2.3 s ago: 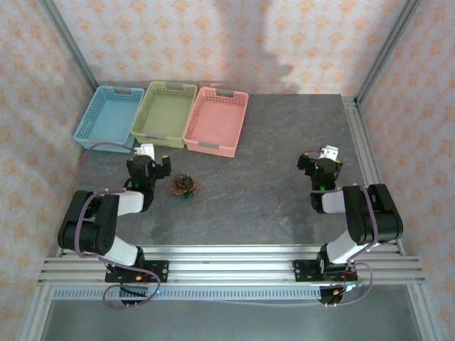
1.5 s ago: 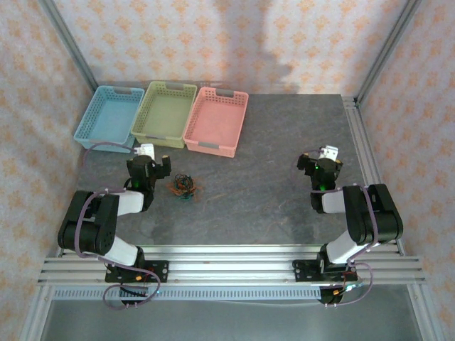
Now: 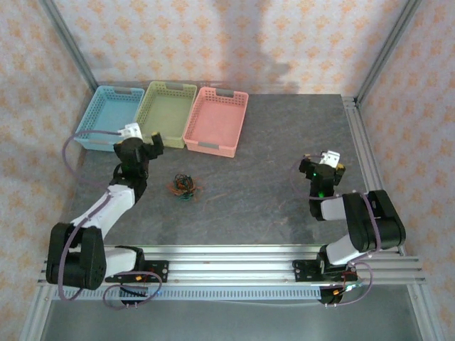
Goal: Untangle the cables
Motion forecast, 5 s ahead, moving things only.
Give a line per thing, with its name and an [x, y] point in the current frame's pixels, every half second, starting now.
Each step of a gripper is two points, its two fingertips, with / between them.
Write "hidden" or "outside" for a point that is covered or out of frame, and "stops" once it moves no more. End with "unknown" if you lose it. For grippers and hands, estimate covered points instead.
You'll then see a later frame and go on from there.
blue plastic basket: [110, 119] [110, 119] [110, 119] [116, 120] [137, 123] [154, 124] [169, 123] [181, 123] stops
green plastic basket: [165, 114] [165, 114] [165, 114] [170, 114] [189, 113] [205, 113] [220, 113] [231, 114] stops
pink plastic basket: [216, 121] [216, 121] [216, 121] [222, 121] [242, 118] [259, 115] [273, 114] [285, 112] stops
robot's left gripper: [126, 141]/[153, 135] [118, 118]/[139, 104] [117, 116]/[136, 104] [136, 126]/[152, 116] [161, 125]/[177, 116] [183, 120]/[200, 114] [197, 125]/[214, 120] [205, 124]/[223, 119] [186, 96]/[211, 91] [155, 158]/[179, 149] [161, 175]/[180, 167]
robot's right gripper: [311, 156]/[335, 163] [306, 151]/[333, 157] [296, 152]/[323, 154] [296, 151]/[323, 153] [296, 151]/[323, 153] [295, 151]/[322, 152] [295, 151]/[322, 152] [294, 151]/[321, 152] [294, 152]/[320, 152] [297, 149]/[323, 152] [278, 149]/[299, 148]

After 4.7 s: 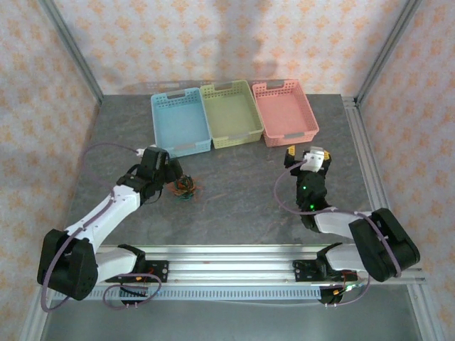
tangled cable bundle: [184, 187] [184, 187] [184, 187] [184, 187] [184, 187] [184, 187] [184, 187] [194, 179] [204, 171] [210, 165] [199, 168]
orange cable: [184, 188] [184, 188] [184, 188] [184, 188] [184, 188] [184, 188] [184, 188] [196, 179] [208, 170] [215, 163] [208, 164]
robot's left gripper: [157, 174]/[175, 167] [166, 174]/[180, 166] [179, 172]/[187, 168] [186, 171]/[187, 171] [187, 170]/[187, 170] [186, 170]/[186, 170] [186, 170]/[186, 170] [186, 170]/[186, 170] [181, 168]/[181, 168] [150, 172]/[150, 172] [109, 163]/[109, 163]
robot's right gripper: [295, 147]/[320, 150] [248, 149]/[266, 144] [217, 152]/[230, 147] [216, 159]/[228, 153] [205, 164]/[214, 158] [199, 174]/[206, 169] [198, 181]/[204, 177] [199, 182]/[200, 182] [222, 167]/[222, 167] [239, 157]/[239, 157] [240, 155]/[240, 155]

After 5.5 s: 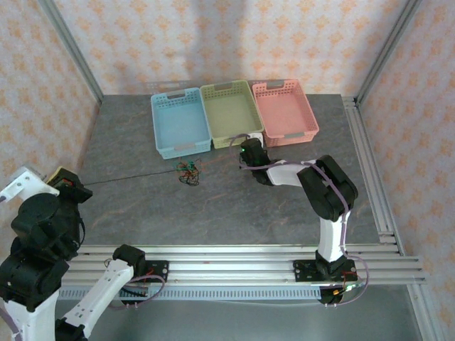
tangled cable bundle: [188, 172] [186, 172] [190, 175] [196, 182] [199, 186] [199, 186] [200, 187] [200, 187] [199, 187] [198, 187] [207, 189]
orange cable: [200, 166] [201, 164] [206, 166] [210, 175] [211, 179] [211, 179] [211, 179] [211, 179] [211, 179] [211, 179] [218, 180]
robot's left gripper: [62, 167]/[62, 167] [33, 175]/[33, 175] [10, 181]/[10, 181] [137, 166]/[137, 166] [138, 170]/[158, 163] [198, 173]/[213, 175] [197, 173]/[212, 176] [194, 178]/[209, 181] [192, 180]/[203, 181] [196, 183]/[200, 183] [202, 183]/[202, 183]
robot's right gripper: [250, 153]/[250, 153] [258, 152]/[258, 152] [267, 151]/[267, 151] [272, 152]/[272, 152] [270, 152]/[270, 152] [269, 152]/[269, 152] [268, 153]/[268, 153] stops

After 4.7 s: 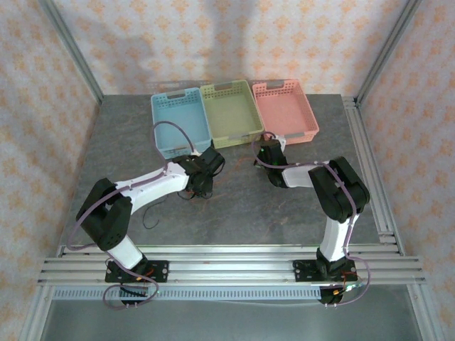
tangled cable bundle: [198, 187] [212, 191] [226, 195] [232, 196] [232, 196] [232, 196] [232, 196] [226, 195] [198, 175] [178, 171] [192, 176]
orange cable: [211, 179] [223, 180] [234, 181] [239, 182] [239, 182] [239, 182] [239, 182] [235, 182] [216, 167] [204, 163] [209, 169]
robot's left gripper: [198, 183]/[199, 184] [197, 179]/[197, 179] [122, 168]/[122, 168] [180, 173]/[186, 173] [224, 190]/[238, 195] [232, 190]/[244, 195] [232, 192]/[240, 195] [232, 192]/[233, 192] [187, 172]/[187, 172] [142, 173]/[142, 173] [185, 174]/[185, 174]
robot's right gripper: [265, 154]/[265, 154] [267, 154]/[267, 154] [282, 153]/[282, 153] [282, 154]/[283, 154] [279, 154]/[279, 154] [278, 154]/[278, 154] [276, 154]/[276, 154] [276, 154]/[276, 154] [277, 154]/[277, 154] [278, 152]/[278, 152] [264, 145]/[271, 148]

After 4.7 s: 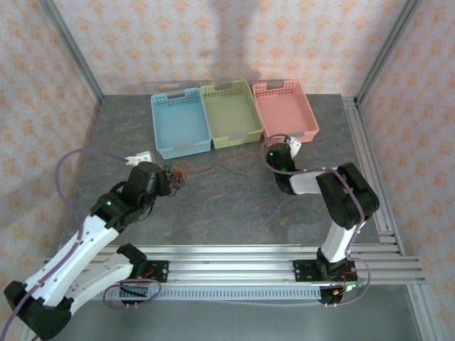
tangled cable bundle: [175, 177] [203, 175] [208, 177] [205, 173] [202, 168] [200, 164] [169, 169] [138, 173] [125, 175] [137, 170] [150, 166]
orange cable: [203, 166] [213, 170] [215, 173] [213, 169] [212, 165] [210, 161] [197, 163] [184, 166] [181, 169] [192, 172] [203, 175]
robot's left gripper: [160, 175]/[160, 175] [195, 172]/[195, 172] [203, 175]/[203, 175] [202, 169]/[202, 169] [200, 168]/[200, 168] [179, 170]/[179, 170] [108, 173]/[108, 173] [104, 176]/[104, 176] [96, 181]/[96, 181] [78, 191]/[78, 191] [145, 164]/[145, 164]
robot's right gripper: [275, 149]/[281, 152] [247, 148]/[254, 149] [231, 152]/[240, 148] [219, 161]/[225, 155] [217, 160]/[217, 160] [232, 154]/[232, 154] [271, 148]/[271, 148] [281, 151]/[281, 151] [296, 153]/[296, 153] [308, 158]/[308, 158] [292, 149]/[301, 154]

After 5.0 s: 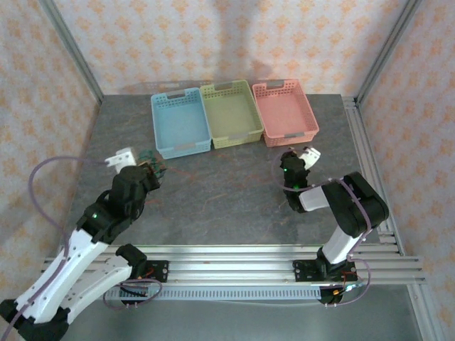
tangled cable bundle: [150, 166] [168, 168] [184, 170] [187, 171] [161, 163] [162, 166] [171, 173] [174, 175] [172, 175] stops
orange cable: [203, 175] [201, 174] [200, 173] [201, 174] [223, 173] [233, 165] [238, 154] [241, 157] [242, 169] [244, 181] [244, 181]
robot's left gripper: [144, 164]/[144, 164] [165, 153]/[165, 153] [179, 160]/[179, 160] [182, 162]/[182, 162] [156, 159]/[156, 159] [136, 164]/[136, 164] [170, 165]/[170, 165] [164, 171]/[164, 171] stops
robot's right gripper: [293, 149]/[301, 155] [231, 155]/[242, 150] [206, 174]/[213, 163] [205, 178]/[206, 175] [230, 154]/[230, 154] [265, 148]/[265, 148] [248, 149]/[248, 149] [249, 145]/[249, 145] [253, 162]/[253, 162] [243, 163]/[247, 163] [240, 149]/[249, 147]

